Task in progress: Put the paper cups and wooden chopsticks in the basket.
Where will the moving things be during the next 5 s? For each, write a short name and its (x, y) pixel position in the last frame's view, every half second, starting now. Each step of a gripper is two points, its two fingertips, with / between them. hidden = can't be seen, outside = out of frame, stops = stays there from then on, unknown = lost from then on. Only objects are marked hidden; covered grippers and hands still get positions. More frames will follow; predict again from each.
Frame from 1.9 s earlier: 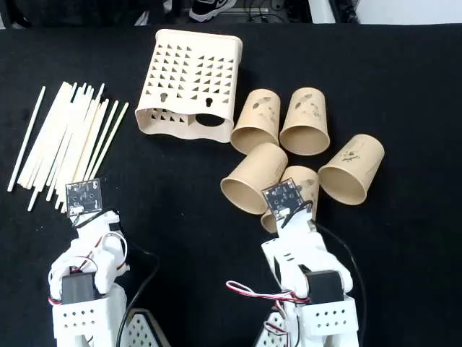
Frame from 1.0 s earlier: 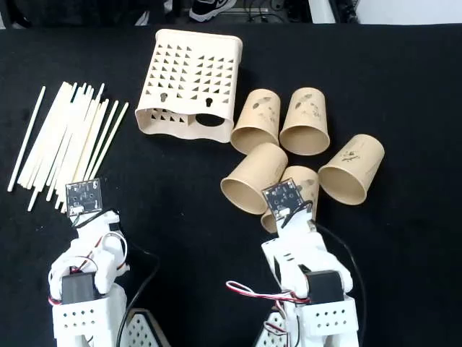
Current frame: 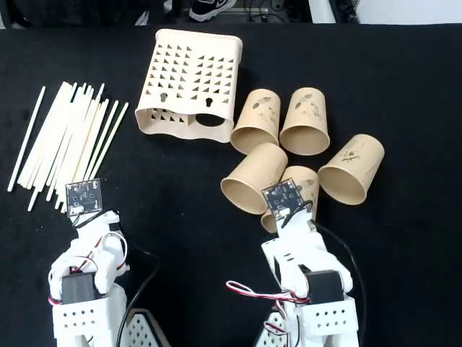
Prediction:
beige plastic basket: (190, 86) (190, 86) (190, 86) (190, 86) (190, 86) (190, 86) (190, 86) (190, 86) (187, 85) (187, 91) (186, 96)
left gripper: (92, 235)/(99, 233) (92, 235)/(99, 233) (92, 235)/(99, 233) (93, 230)/(100, 229) (94, 225)/(101, 224) (101, 200)/(114, 201) (112, 163)/(136, 164) (124, 127)/(158, 128) (130, 119)/(140, 119) (128, 108)/(138, 109) (127, 98)/(135, 98)

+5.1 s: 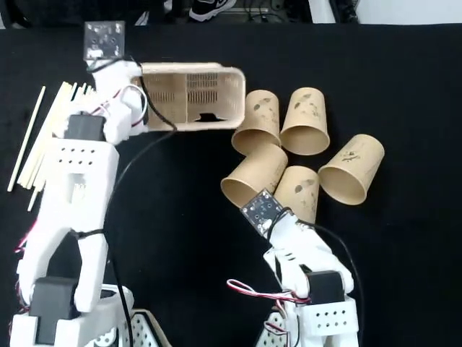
beige plastic basket: (186, 97) (185, 114) (183, 132) (173, 137) stops
brown paper cup: (294, 200) (294, 200) (294, 200) (294, 200) (297, 203) (297, 204) (295, 203) (291, 202) (296, 206) (297, 220) (256, 172)
left gripper: (126, 96)/(135, 96) (125, 105)/(146, 103) (124, 114)/(157, 110) (69, 98)/(125, 87) (42, 165)/(89, 155) (65, 192)/(108, 183) (69, 203)/(108, 191) (82, 220)/(119, 210) stops
right gripper: (284, 236)/(289, 232) (284, 236)/(289, 232) (284, 236)/(289, 232) (286, 237)/(293, 231) (305, 244)/(327, 218) (306, 220)/(333, 184) (301, 207)/(328, 182) (296, 202)/(311, 169) (304, 198)/(309, 192) (306, 218)/(311, 213) (268, 147)/(274, 141)

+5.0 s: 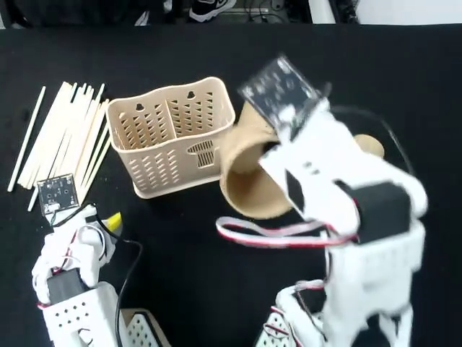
brown paper cup: (256, 172) (214, 101) (209, 103) (211, 105) (193, 111) (199, 118) stops
brown paper cup: hidden (253, 179) (253, 179) (253, 179) (253, 179) (253, 179) (253, 179) (253, 179) (257, 179) (249, 180) (249, 192)
left gripper: (84, 222)/(121, 213) (84, 222)/(96, 218) (88, 224)/(97, 222) (92, 226)/(99, 226) stops
right gripper: (268, 147)/(274, 141) (228, 88)/(234, 83) (224, 91)/(230, 87) (222, 93)/(235, 85) (204, 101)/(221, 90) (209, 90)/(231, 76) (258, 146)/(286, 111) (260, 195)/(285, 161) (259, 200)/(288, 164) (256, 197)/(271, 174) (262, 197)/(268, 189)

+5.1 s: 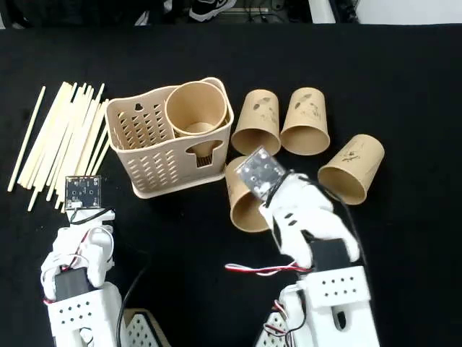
brown paper cup: (249, 194) (262, 184) (239, 135) (217, 92) (204, 94) (195, 103) (194, 103) (196, 112) stops
brown paper cup: (351, 170) (351, 170) hidden (351, 170) (351, 170) (351, 170) (351, 170) (351, 170) (351, 170) (350, 170) (341, 175)
right gripper: (263, 197)/(269, 192) (284, 184)/(290, 178) (261, 121)/(268, 114) (238, 86)/(244, 81) (224, 89)/(230, 84) (214, 94)/(222, 88) (214, 87)/(230, 75) (222, 90)/(240, 75) (320, 130)/(343, 104) (346, 183)/(376, 157) (349, 184)/(370, 166)

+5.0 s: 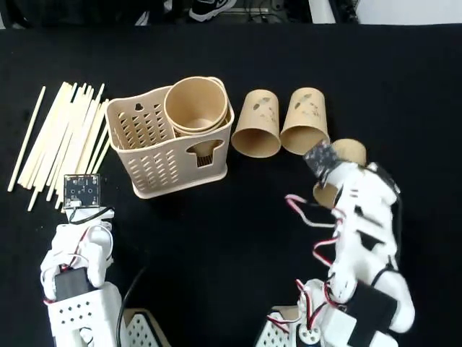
brown paper cup: (341, 175) (358, 181) (298, 155) (245, 131) (219, 112) (195, 105) stops
brown paper cup: (257, 124) (257, 124) hidden hidden (257, 124) (257, 124) (257, 124) (257, 124) (257, 124) (254, 122) (239, 115)
right gripper: (349, 184)/(370, 166) (365, 182)/(371, 178) (309, 156)/(315, 151) (258, 130)/(265, 124) (228, 100)/(235, 94) (208, 90)/(215, 84) (216, 91)/(228, 80) (240, 100)/(259, 82) (293, 126)/(317, 98) (304, 132)/(327, 110) (308, 130)/(319, 120)

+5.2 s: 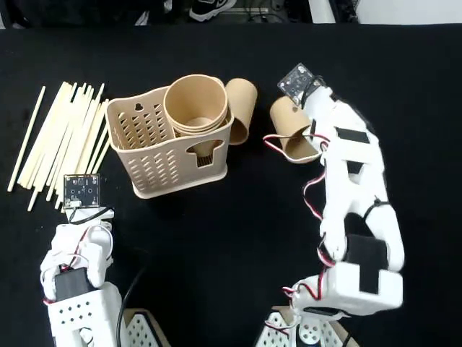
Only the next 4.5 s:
brown paper cup: (297, 130) (316, 127) (291, 107) (226, 108) (206, 96) (210, 84) (206, 83) (200, 87) (198, 93) (196, 96)
right gripper: (310, 129)/(315, 124) (330, 122)/(336, 117) (309, 95)/(316, 89) (245, 89)/(253, 83) (223, 88)/(230, 82) (226, 79)/(232, 74) (223, 79)/(229, 74) (216, 82)/(225, 75) (205, 85)/(220, 74) (198, 86)/(217, 74)

